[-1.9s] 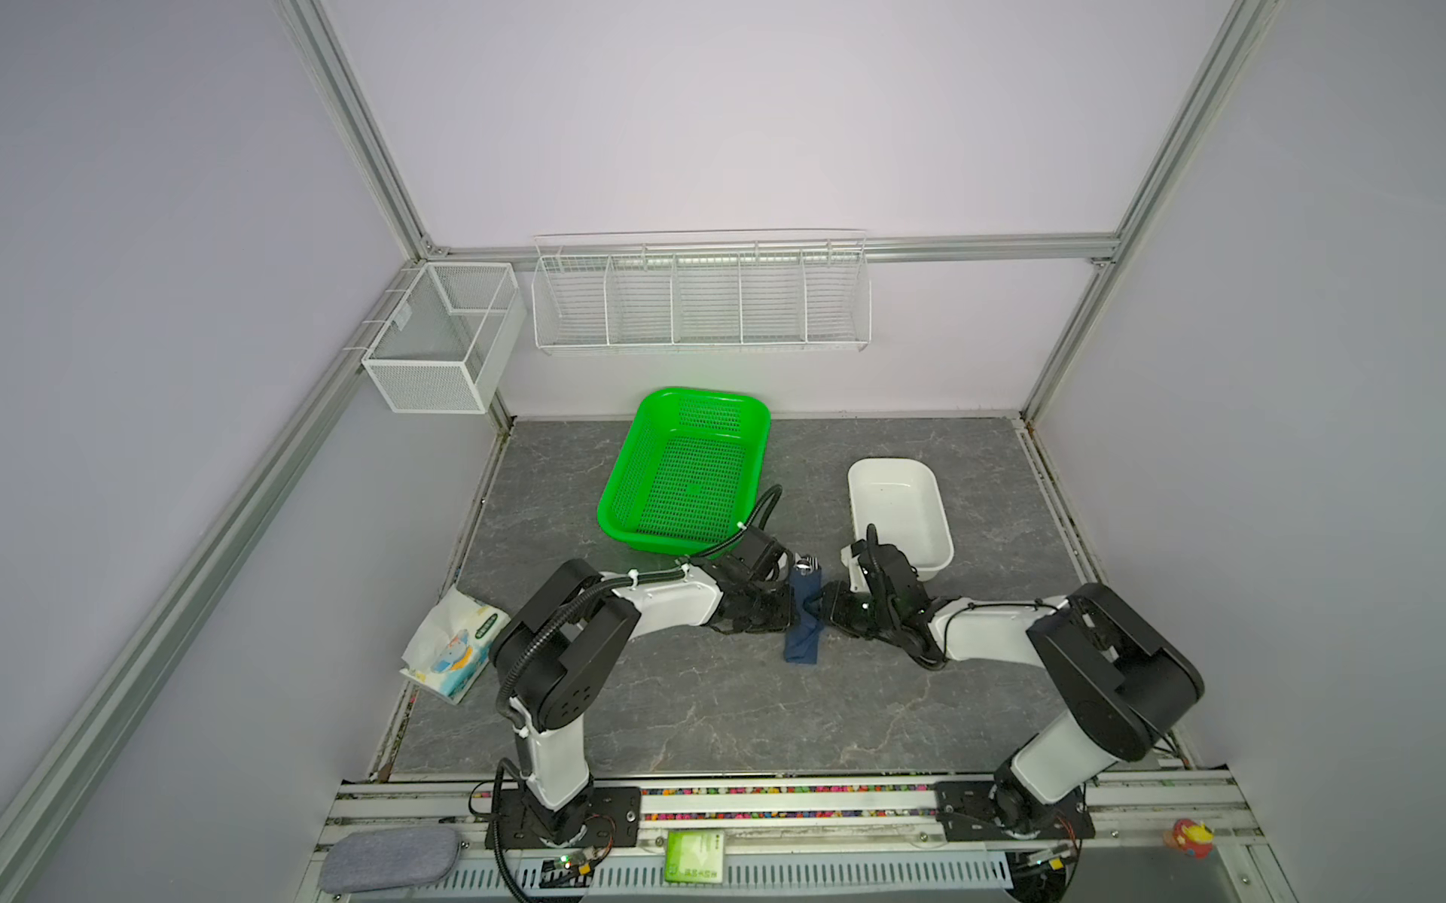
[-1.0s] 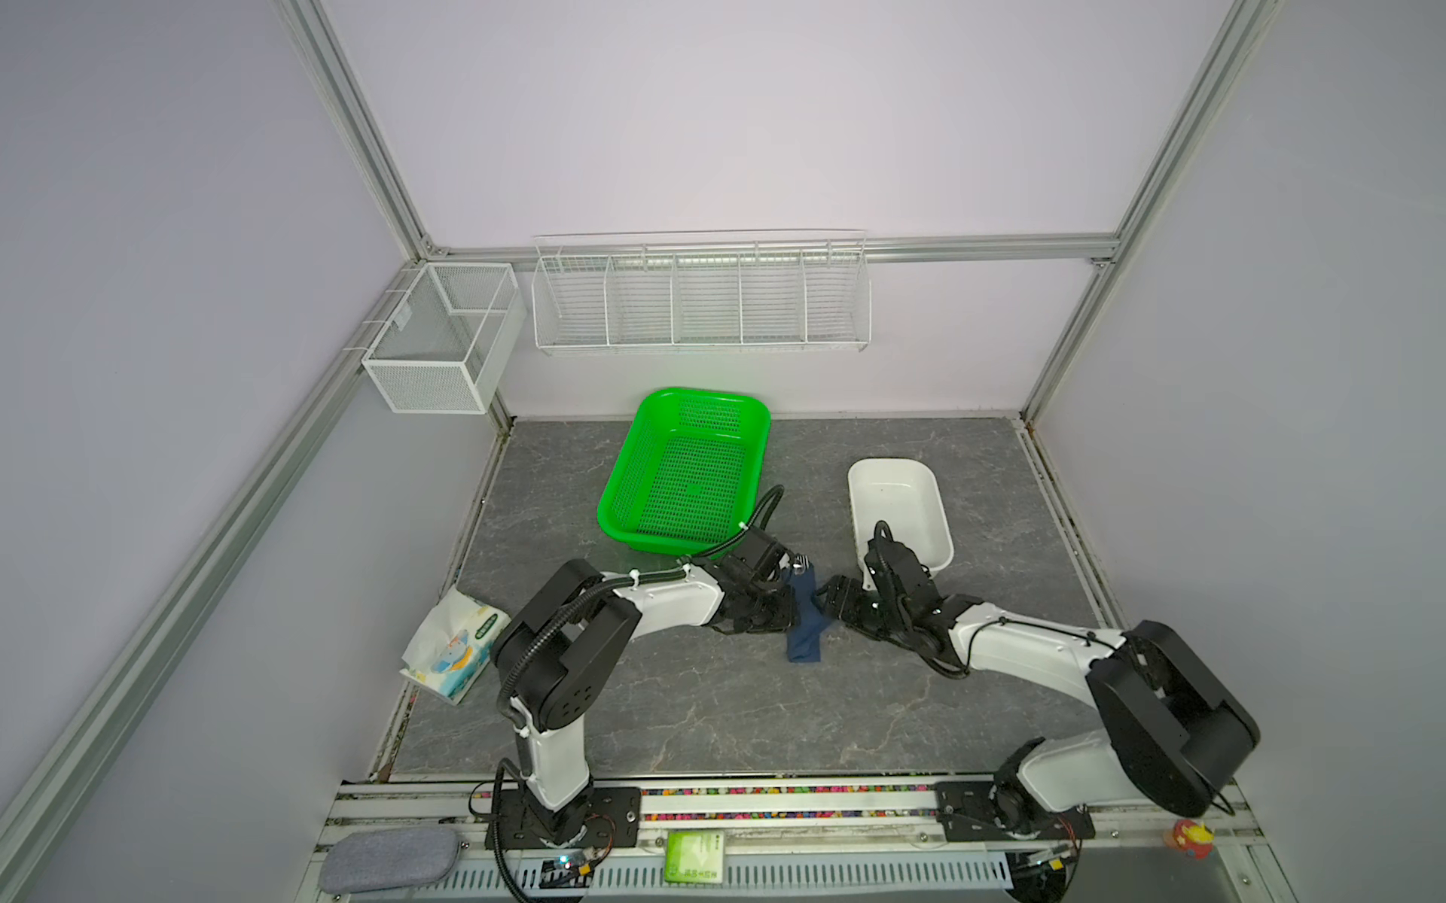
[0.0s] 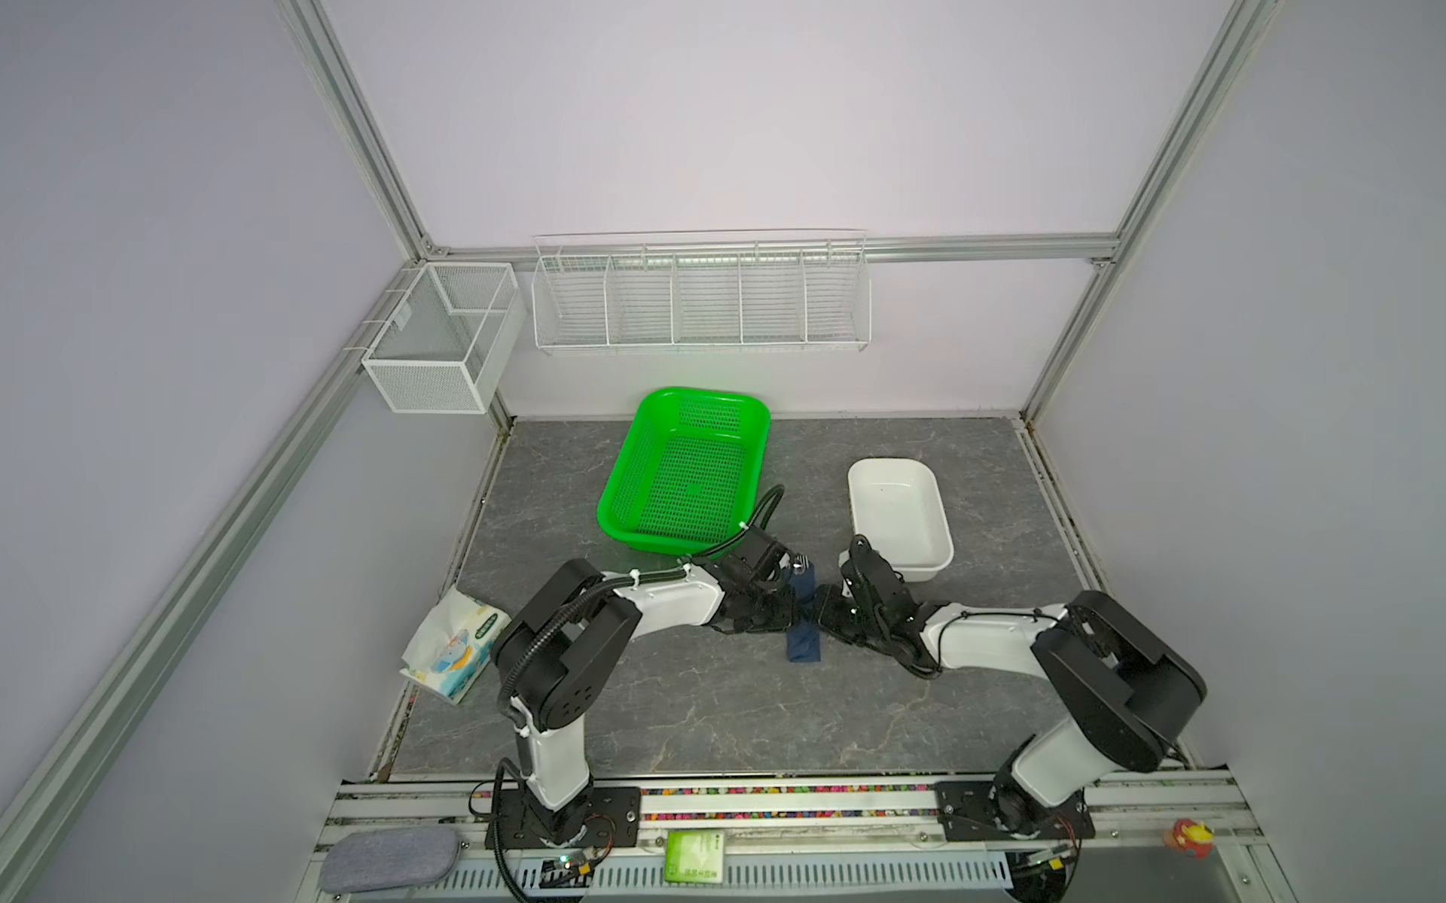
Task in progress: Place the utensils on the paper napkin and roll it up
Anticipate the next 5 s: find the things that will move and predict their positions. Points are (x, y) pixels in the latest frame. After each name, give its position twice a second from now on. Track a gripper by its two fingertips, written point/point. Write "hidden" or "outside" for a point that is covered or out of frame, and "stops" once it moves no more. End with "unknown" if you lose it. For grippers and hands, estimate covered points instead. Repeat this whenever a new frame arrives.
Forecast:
blue napkin roll with utensils: (804, 612) (804, 612) (804, 612) (802, 600) (795, 577) (789, 571) (787, 569) (784, 567) (782, 561) stops
robot's left gripper: (788, 624)/(799, 623) (788, 623)/(798, 622) (767, 625)/(788, 623) (750, 619)/(778, 614) (765, 576)/(790, 563) (780, 559)/(798, 547) (783, 554)/(799, 542) (789, 546)/(797, 538) (792, 537)/(794, 535) (790, 527)/(791, 526) (790, 525)/(792, 524)
robot's right gripper: (797, 607)/(814, 616) (800, 610)/(807, 613) (803, 613)/(805, 614) (804, 604)/(806, 604) (794, 575)/(795, 575) (786, 572)/(787, 572) (784, 570)/(785, 570) (779, 568)/(781, 568) (780, 563)/(782, 563) (787, 556)/(793, 554) (803, 554)/(804, 554)

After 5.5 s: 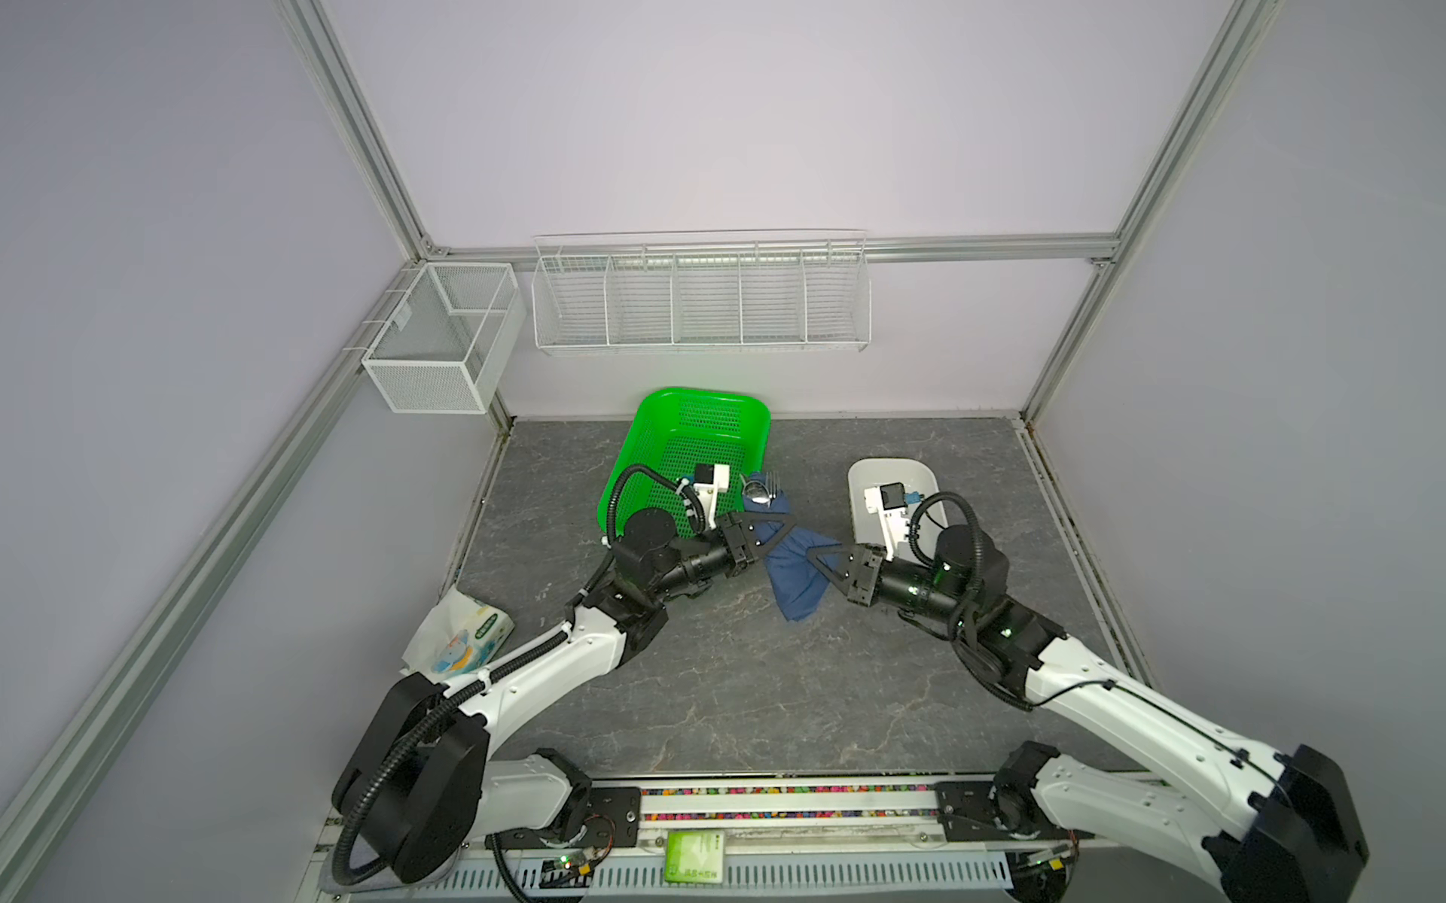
robot's left gripper: (790, 522)/(792, 520) (786, 518)/(787, 516) (775, 516)/(777, 515) (774, 519)/(776, 518) (778, 513)/(780, 512) (781, 508)/(782, 506) (780, 506)/(782, 502) (778, 503)/(779, 499) (778, 502)/(779, 498) (773, 496)/(774, 494) (762, 503)/(763, 502)
robot's right gripper: (807, 552)/(808, 552) (808, 557)/(812, 557) (846, 543)/(863, 541) (814, 540)/(845, 535) (799, 534)/(814, 534) (801, 528)/(802, 528) (807, 527)/(808, 527) (809, 524)/(809, 525) (812, 525)/(813, 525) (811, 535)/(824, 537) (834, 522)/(855, 517)

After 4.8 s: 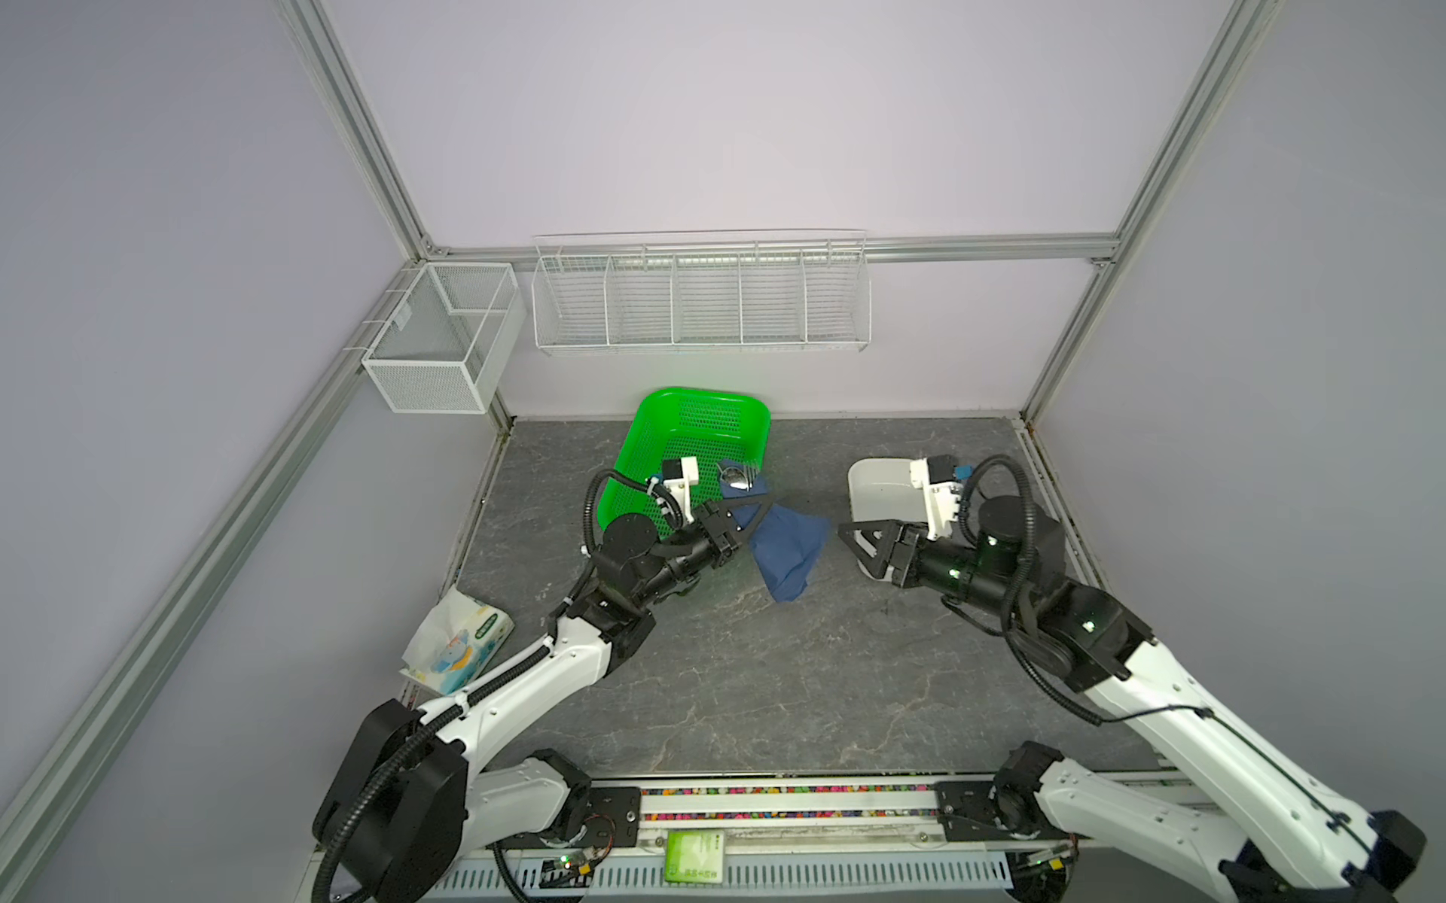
robot's right gripper: (838, 529)/(860, 529) (773, 533)/(795, 524) (763, 544)/(787, 536) (759, 550)/(784, 542) (756, 554)/(774, 547) (758, 554)/(771, 550) (759, 552)/(764, 550) (765, 553)/(767, 552) (767, 544)/(769, 544) stops

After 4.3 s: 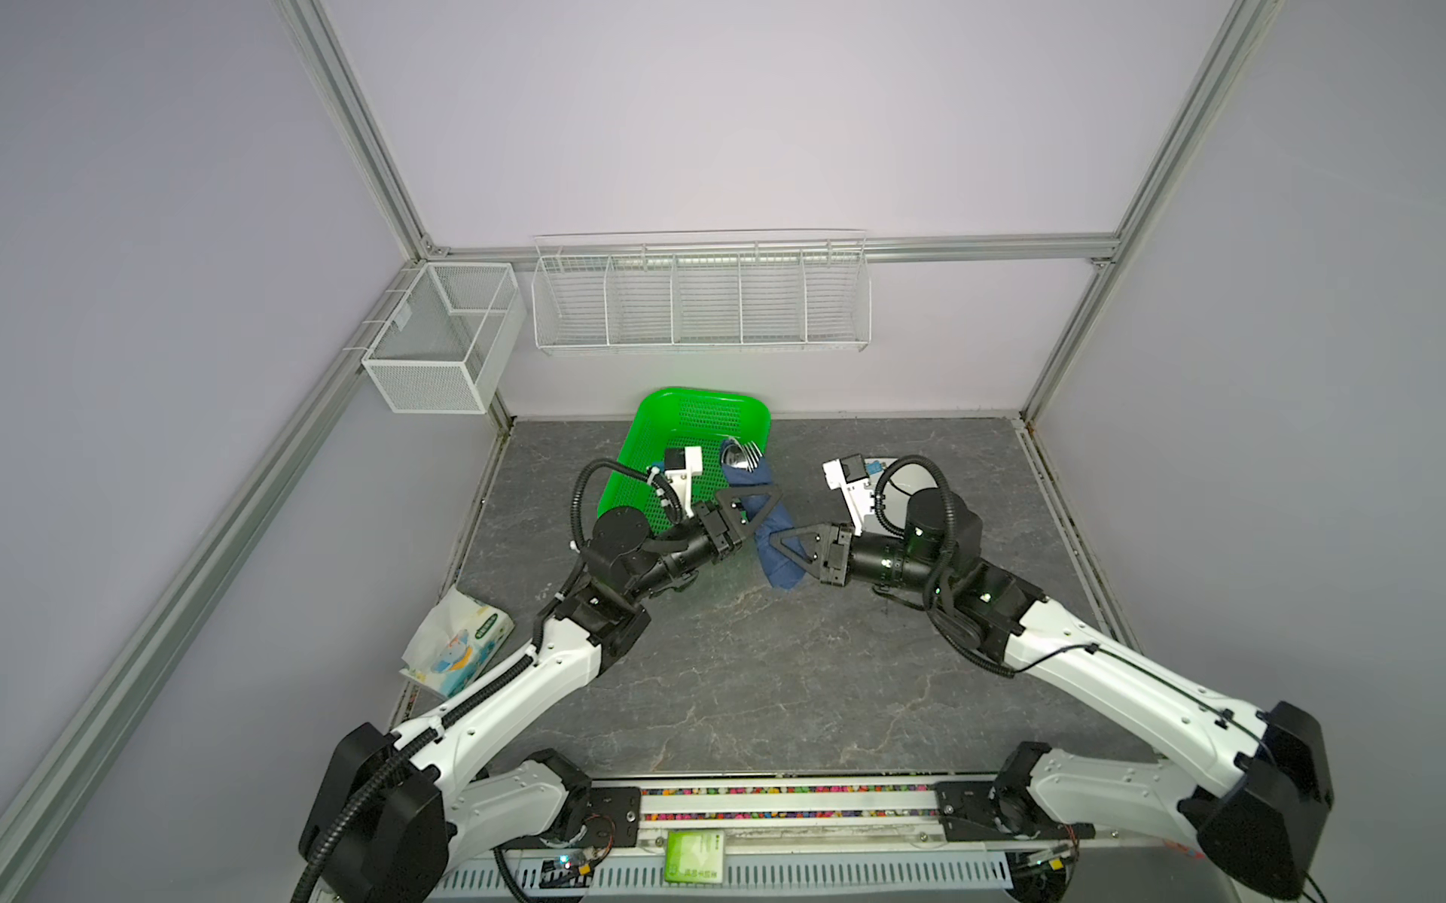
robot's right gripper: (769, 539)/(771, 538) (769, 539)/(771, 538) (769, 539)/(772, 539) (774, 544)/(781, 540) (771, 545)/(775, 543) (772, 543)/(774, 542) (773, 545)/(775, 544) (773, 545)/(775, 544) (774, 544)/(775, 543) (775, 547)/(781, 544) (823, 535)/(848, 537)

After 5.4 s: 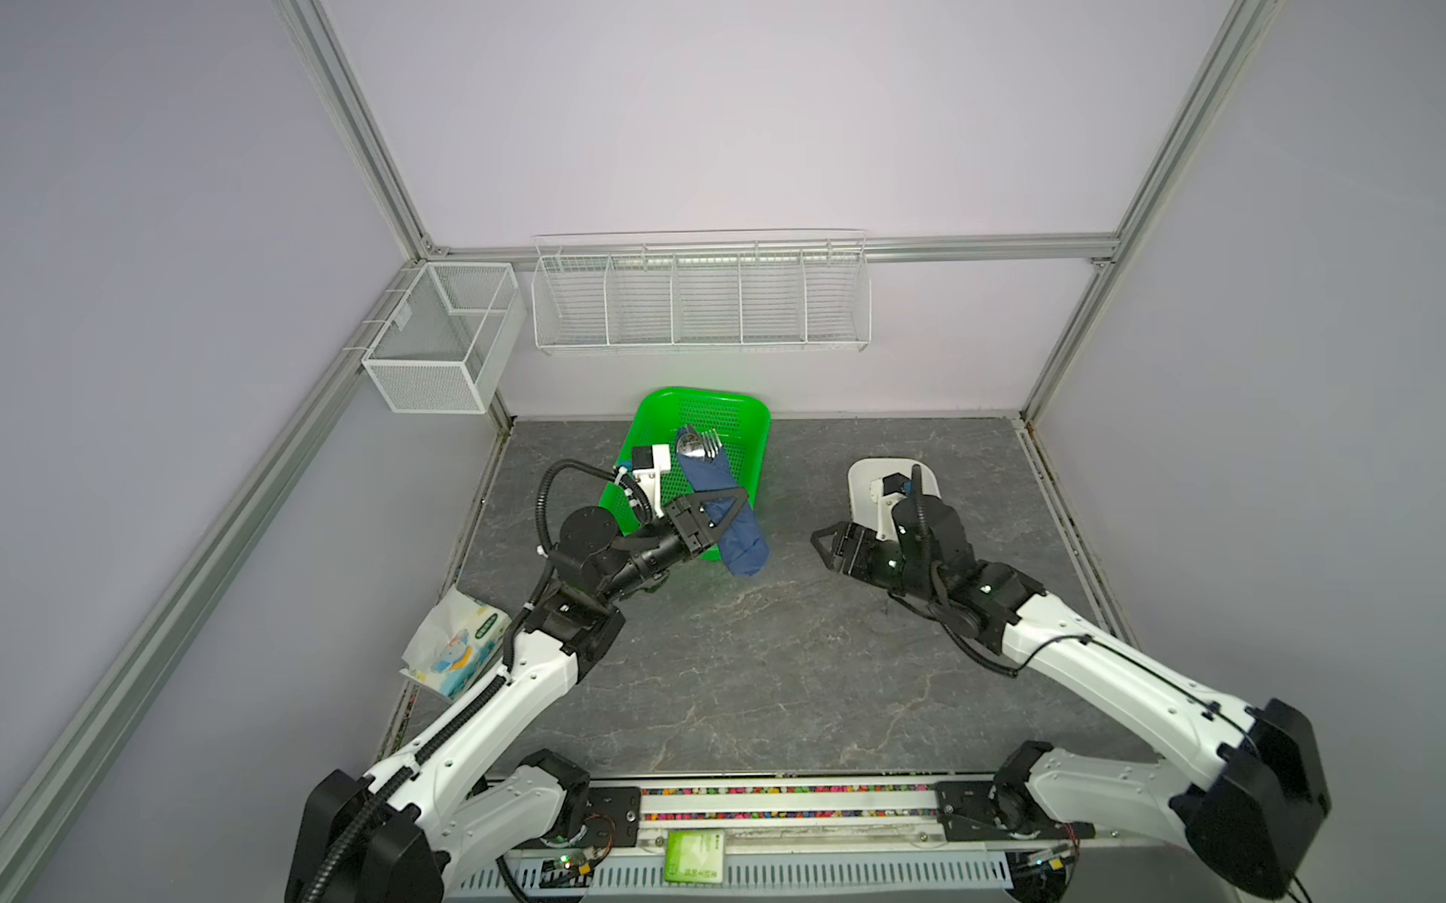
blue napkin roll with utensils: (721, 501) (683, 501) (672, 503) (673, 505) (717, 545) (741, 558) (757, 562) (774, 566) stops
green plastic basket: (685, 470) (685, 470) (685, 470) (712, 498) (740, 554) (744, 567) stops
robot's left gripper: (743, 495)/(744, 494) (700, 493)/(701, 491) (687, 495)/(689, 493) (691, 496)/(693, 493) (734, 543)/(736, 541) (775, 565)/(779, 563) (789, 567)/(792, 564) stops
robot's right gripper: (813, 537)/(844, 549) (762, 517)/(792, 532) (729, 504)/(752, 518) (753, 542)/(760, 545) (808, 610)/(815, 611) (800, 596)/(822, 600) stops

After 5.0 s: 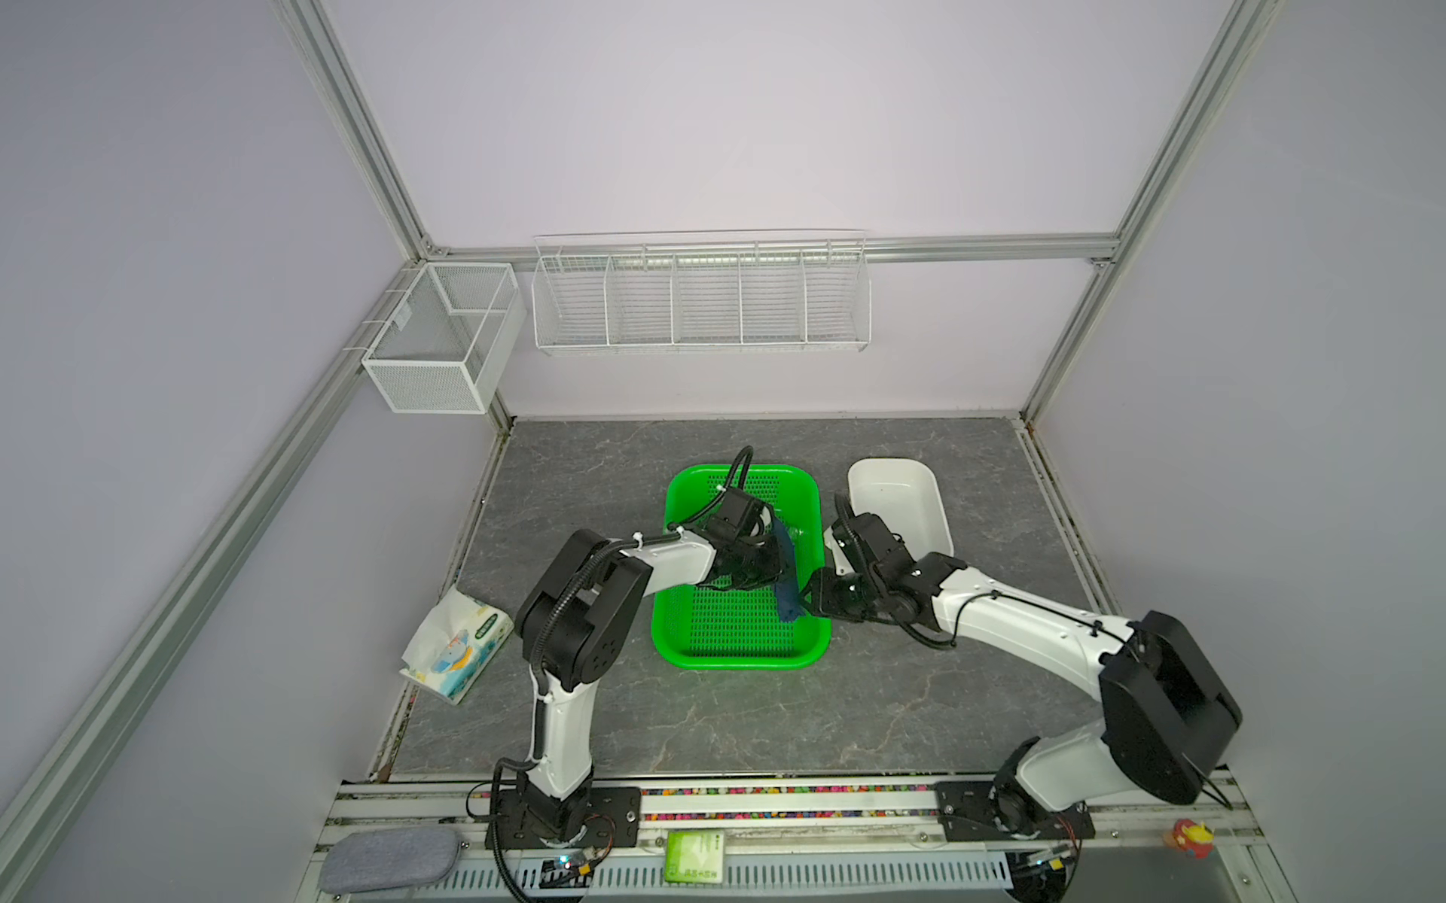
robot's left gripper: (788, 575)/(794, 574) (792, 577)/(797, 575) (793, 576)/(797, 574) (792, 576)/(796, 574) (790, 576)/(796, 573) (784, 574)/(796, 568) (781, 574)/(787, 571) (777, 573)/(780, 570) (773, 574)/(783, 568) (762, 575)/(779, 566) (750, 571)/(772, 559)
robot's right gripper: (799, 600)/(818, 603) (803, 593)/(825, 597) (799, 576)/(803, 576) (786, 600)/(788, 600) (783, 602)/(785, 602) (780, 600)/(782, 600) (772, 595)/(775, 595) (763, 594)/(765, 594) stops

